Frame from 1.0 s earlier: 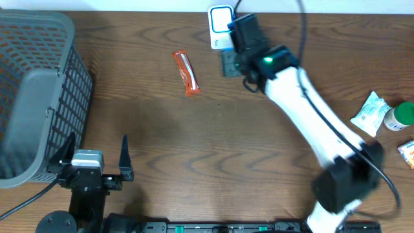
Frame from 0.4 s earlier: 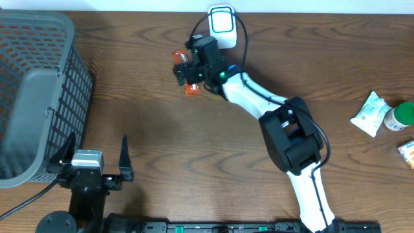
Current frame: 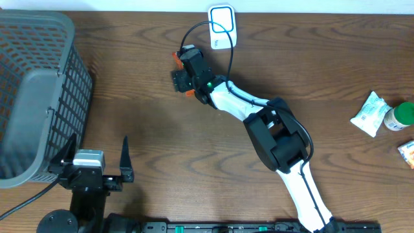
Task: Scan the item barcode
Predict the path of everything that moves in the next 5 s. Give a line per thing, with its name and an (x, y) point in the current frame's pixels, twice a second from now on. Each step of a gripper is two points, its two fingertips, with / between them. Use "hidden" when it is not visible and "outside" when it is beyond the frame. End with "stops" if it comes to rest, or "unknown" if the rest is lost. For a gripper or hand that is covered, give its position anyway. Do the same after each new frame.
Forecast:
red snack bar wrapper: (186, 73) (276, 75) (321, 90) (350, 109) (358, 115) stops
robot's left gripper: (76, 134)/(123, 137) (86, 145)/(129, 151) (90, 156)/(131, 162) (93, 170)/(132, 177) stops
robot's right gripper: (176, 75)/(190, 71) (269, 79)/(269, 79) (354, 112)/(355, 113) (333, 61)/(366, 74) (378, 122)/outside (390, 186)/outside (385, 185)/outside (348, 141)/(390, 147) (313, 129)/(348, 129) (302, 129)/(335, 130) (299, 132)/(331, 133)

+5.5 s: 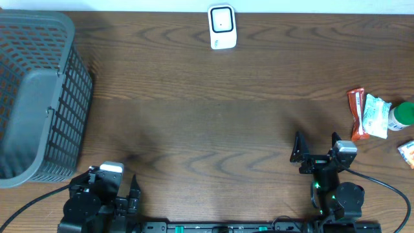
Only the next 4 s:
robot's left gripper: (93, 170)/(132, 177) (93, 170)/(132, 177) (95, 141)/(134, 144) (96, 144)/(133, 144) (98, 137)/(134, 137) stops

